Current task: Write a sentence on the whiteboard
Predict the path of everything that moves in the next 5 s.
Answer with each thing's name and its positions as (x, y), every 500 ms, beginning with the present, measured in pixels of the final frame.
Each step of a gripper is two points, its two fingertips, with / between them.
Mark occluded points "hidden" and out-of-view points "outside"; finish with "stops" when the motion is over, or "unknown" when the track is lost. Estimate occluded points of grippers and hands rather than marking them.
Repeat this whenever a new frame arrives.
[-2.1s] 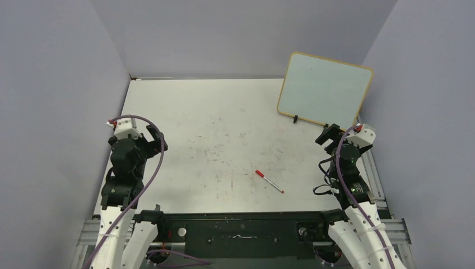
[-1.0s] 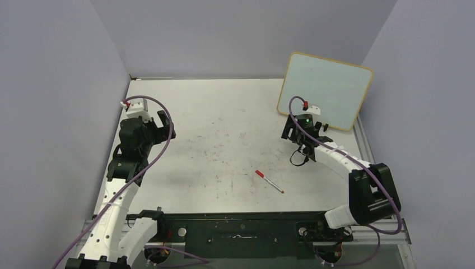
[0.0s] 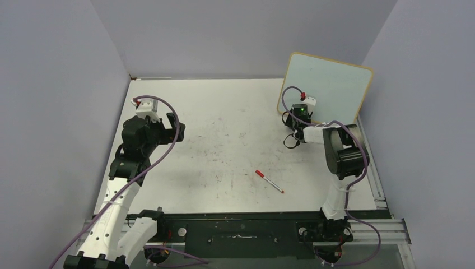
yellow-framed whiteboard: (325, 91) (325, 91) (324, 92) (318, 99) (308, 108) (292, 117) (275, 124) (269, 125) stops
robot's left gripper: (161, 126)/(184, 125) (162, 126)/(185, 125) (163, 126)/(185, 125) (164, 126)/(187, 125) (165, 126)/(187, 125) (166, 126)/(188, 126) (166, 126)/(188, 126) (167, 126)/(189, 126) (168, 127)/(190, 127) stops
robot's right gripper: (291, 120)/(298, 123) (293, 118)/(297, 120) (293, 119)/(296, 120) (286, 128)/(289, 129) (275, 138)/(279, 139) (261, 147)/(264, 148) (246, 156)/(250, 157) (234, 162)/(246, 163) (239, 172)/(254, 171) (265, 171)/(281, 171) (266, 182)/(280, 181)

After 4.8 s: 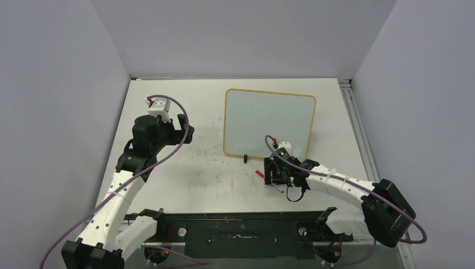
white marker pen: (270, 182) (270, 182) (269, 184) (266, 185) (259, 182) (257, 195) (255, 206) (252, 212) (251, 211) (250, 206) (246, 192)
red marker cap: (260, 174) (260, 174) (258, 174) (259, 173) (251, 170) (246, 186) (241, 199) hidden hidden hidden hidden
robot's left gripper: (171, 128)/(193, 128) (174, 129)/(196, 130) (177, 130)/(198, 132) (184, 131)/(205, 137) (203, 145)/(220, 162) (226, 174)/(233, 201) (234, 189)/(236, 213) (235, 198)/(236, 212) (236, 204)/(236, 208) (234, 202)/(235, 206) (233, 194)/(234, 197)
robot's right gripper: (266, 180)/(281, 178) (263, 186)/(275, 184) (264, 188)/(273, 186) (265, 187)/(268, 187) (259, 186)/(261, 185) (256, 194)/(259, 193) (256, 211)/(258, 210) (252, 213)/(254, 212) (252, 214)/(253, 213) (247, 197)/(257, 193) (249, 188)/(260, 181)

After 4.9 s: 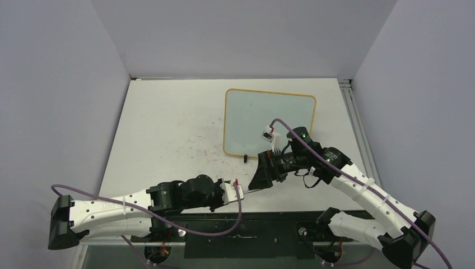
white marker pen: (246, 192) (246, 192) (247, 192) (248, 192) (248, 192) (249, 191) (255, 183) (264, 169) (273, 155) (277, 148) (276, 148)
robot's left gripper: (233, 194)/(233, 197) (234, 196)/(235, 199) (234, 196)/(235, 199) (234, 197)/(235, 200) (234, 197)/(235, 201) (235, 196)/(235, 200) (241, 190)/(242, 193) (232, 190)/(233, 193) (231, 183)/(233, 185) (223, 187)/(225, 188) (220, 187)/(228, 189)
robot's right gripper: (249, 188)/(260, 181) (243, 195)/(253, 189) (242, 196)/(249, 191) (243, 198)/(248, 195) (244, 198)/(247, 197) (246, 196)/(248, 195) (254, 189)/(255, 188) (267, 182)/(269, 180) (276, 162)/(279, 161) (274, 149)/(277, 148) (274, 150)/(277, 149)

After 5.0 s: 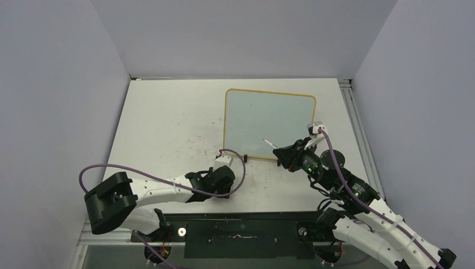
white marker pen: (276, 149) (278, 149) (278, 149) (265, 147) (255, 139) (251, 136) (249, 135) (251, 136) (254, 137) (256, 142) (259, 133)
robot's left gripper: (220, 187)/(228, 189) (217, 184)/(232, 187) (211, 159)/(231, 163) (203, 125)/(220, 126) (216, 111)/(226, 113) (224, 113)/(231, 114) (230, 114)/(231, 114) (229, 123)/(230, 123) (232, 133)/(233, 134) (228, 135)/(234, 137) (226, 126)/(231, 127)
robot's right gripper: (274, 150)/(277, 149) (275, 150)/(278, 150) (275, 150)/(278, 149) (263, 147)/(266, 146) (249, 138)/(252, 138) (247, 136)/(250, 135) (246, 135)/(248, 134) (248, 138)/(250, 137) (251, 139)/(254, 138) (253, 143)/(256, 142) (255, 135)/(257, 134)

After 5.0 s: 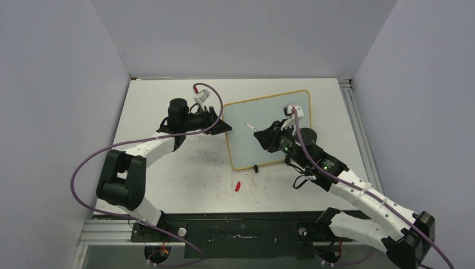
white marker pen: (260, 132) (251, 134) (244, 132) (242, 129) (241, 128) (240, 128) (241, 137) (241, 139) (237, 131) (238, 129) (239, 127)
robot's right gripper: (255, 134)/(258, 133) (247, 133)/(250, 132) (240, 131)/(243, 130) (239, 127)/(242, 126) (237, 127)/(240, 126) (237, 124)/(240, 123) (237, 134)/(241, 133) (239, 140)/(243, 139) (236, 129)/(239, 128) stops

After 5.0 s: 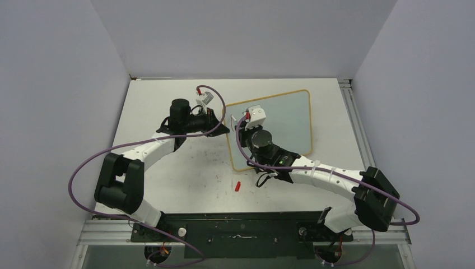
white marker pen: (239, 126) (240, 124) (246, 127) (245, 130) (245, 132) (244, 135) (247, 137) (250, 137) (251, 135) stops
robot's right gripper: (237, 126)/(240, 125) (239, 125)/(242, 124) (245, 127)/(248, 126) (243, 130)/(246, 129) (238, 134)/(241, 133) (241, 135)/(244, 134) (245, 138)/(249, 137) (248, 137)/(252, 136) (249, 135)/(252, 134) (249, 133)/(252, 132) (250, 131)/(254, 130)

